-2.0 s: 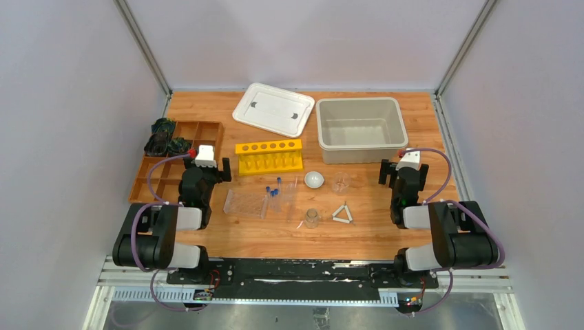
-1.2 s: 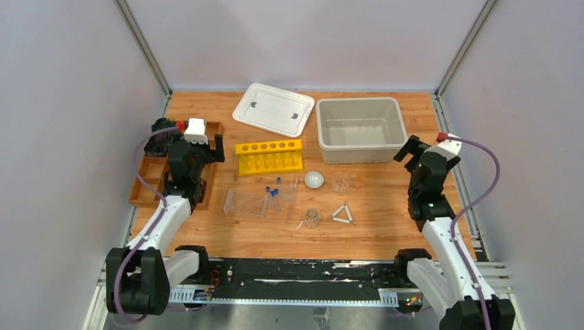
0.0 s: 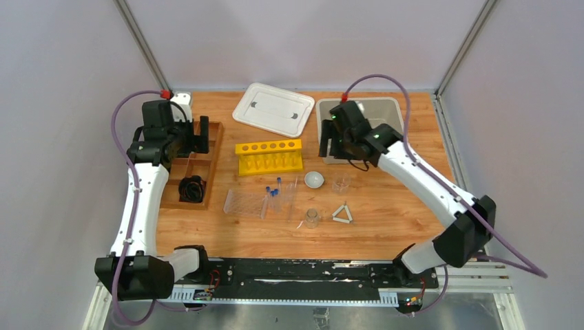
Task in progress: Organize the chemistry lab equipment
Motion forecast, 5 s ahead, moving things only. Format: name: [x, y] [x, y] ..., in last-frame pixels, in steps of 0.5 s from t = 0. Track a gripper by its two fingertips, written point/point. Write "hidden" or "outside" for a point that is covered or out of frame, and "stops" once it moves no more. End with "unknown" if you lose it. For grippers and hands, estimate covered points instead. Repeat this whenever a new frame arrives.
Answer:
clear glass test tube: [293, 198] [293, 198] [293, 198] [294, 199] [292, 199] [292, 189] [256, 156] [237, 147] [232, 149] [228, 155] [229, 158]
robot's left gripper: [178, 140]/[207, 141] [178, 145]/[207, 147] [179, 144]/[208, 146] [179, 145]/[208, 148] [183, 145]/[211, 148] [190, 144]/[217, 149] [207, 145]/[231, 151] [227, 154]/[239, 159] [235, 158]/[238, 158] [232, 159]/[235, 161] [230, 161]/[235, 165]
robot's right gripper: [321, 152]/[343, 154] [291, 185]/[304, 184] [291, 191]/[298, 191] [293, 193]/[297, 192] [290, 193]/[297, 192] [291, 185]/[294, 185] [253, 147]/[257, 146] [233, 138]/[236, 138] [229, 137]/[233, 137] [224, 130]/[238, 128] [227, 138]/[230, 137]

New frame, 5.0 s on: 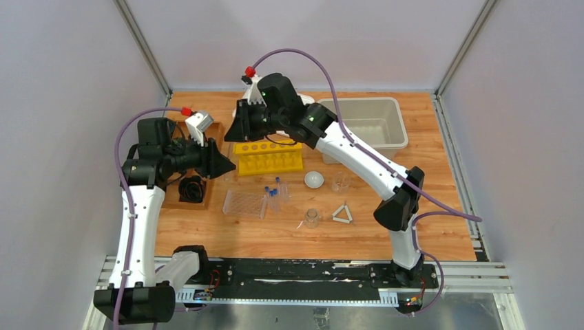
clear glass test tube: [229, 159] [268, 150] [272, 152] [273, 155] [274, 157] stops
robot's left gripper: [229, 161]/[236, 165] [204, 156]/[229, 160] [194, 157]/[221, 159] [193, 156]/[220, 158] [193, 156]/[220, 158] [192, 155]/[219, 158] [190, 154]/[217, 157] [188, 151]/[216, 154] stops
robot's right gripper: [227, 138]/[230, 138] [261, 125]/[265, 123] [261, 123]/[264, 120] [263, 127]/[267, 124] [265, 130]/[268, 128] [267, 140]/[270, 138] [267, 141]/[270, 139] [264, 138]/[284, 125] [282, 172]/[287, 170] [287, 192]/[288, 191] [287, 192]/[290, 191]

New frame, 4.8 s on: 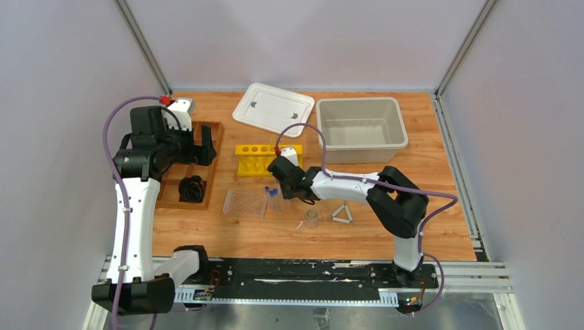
clear glass test tube: hidden hidden hidden [277, 166] [251, 155] [231, 148] [226, 147] [225, 148] [224, 152] [224, 154] [238, 156]
robot's left gripper: [187, 148]/[216, 152] [187, 148]/[216, 152] [189, 148]/[217, 151] [194, 147]/[221, 152] [210, 148]/[231, 156] [224, 152]/[235, 157] [230, 154]/[233, 156] [230, 154]/[232, 156] [228, 158]/[231, 160] [228, 159]/[231, 161] [209, 153]/[232, 161]
robot's right gripper: [287, 191]/[290, 190] [286, 191]/[288, 190] [288, 190]/[289, 190] [279, 168]/[280, 168] [245, 149]/[245, 149] [230, 146]/[230, 146] [224, 145]/[224, 145] [225, 139]/[235, 137] [220, 130]/[231, 126] [218, 141]/[223, 139] [232, 137]/[233, 136]

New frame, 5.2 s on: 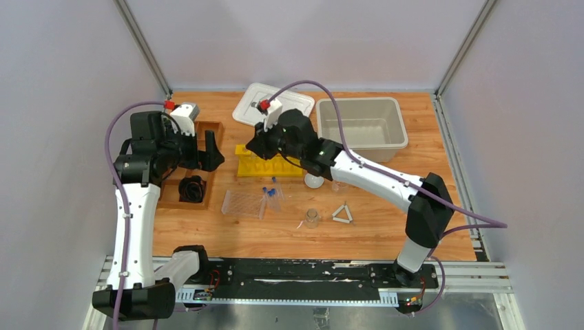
robot's right gripper: [248, 145]/[250, 144] [248, 147]/[249, 146] [250, 147]/[251, 146] [249, 150]/[250, 149] [249, 155]/[250, 154] [252, 162]/[253, 161] [252, 160]/[253, 159] [250, 148]/[251, 147] [250, 151]/[251, 150] [249, 156]/[250, 155] [248, 159]/[249, 158]

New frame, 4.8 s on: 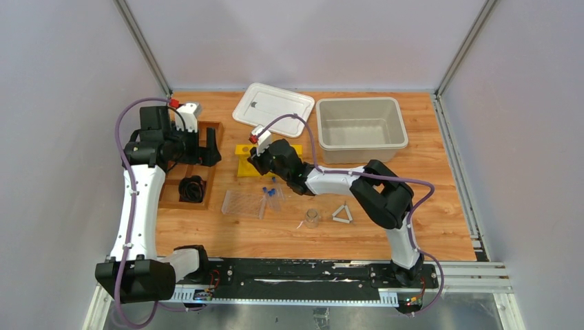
robot's right gripper: [249, 158]/[250, 157] [245, 162]/[246, 161] [246, 152]/[248, 151] [248, 149]/[249, 148] [248, 153]/[249, 152] [247, 157]/[248, 156] [248, 156]/[249, 155] [247, 159]/[252, 154] [248, 161]/[256, 154] [279, 189]/[283, 187] [284, 191]/[287, 189]

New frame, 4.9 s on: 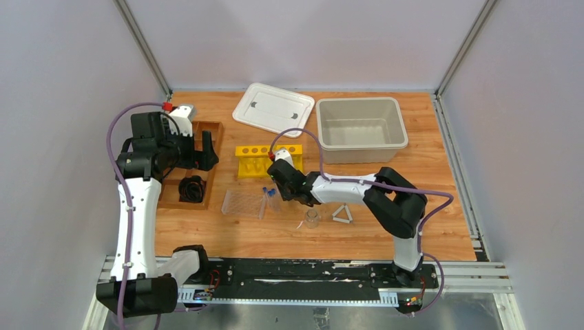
clear glass test tube: hidden hidden [271, 172] [250, 164] [225, 157] [221, 156] [220, 156] [220, 157] [259, 156] [280, 158] [282, 159]
robot's left gripper: [191, 154]/[218, 158] [191, 154]/[218, 159] [192, 155]/[218, 160] [202, 155]/[225, 162] [221, 159]/[231, 164] [227, 163]/[230, 164] [225, 163]/[227, 164] [225, 165]/[227, 166] [211, 160]/[232, 168] stops
robot's right gripper: [284, 191]/[287, 190] [283, 191]/[288, 189] [285, 187]/[286, 187] [248, 160]/[248, 160] [225, 155]/[225, 155] [221, 152]/[222, 152] [217, 139]/[227, 137] [218, 146]/[219, 146] [258, 147]/[259, 147] [283, 153]/[283, 153] [279, 148]/[280, 147]

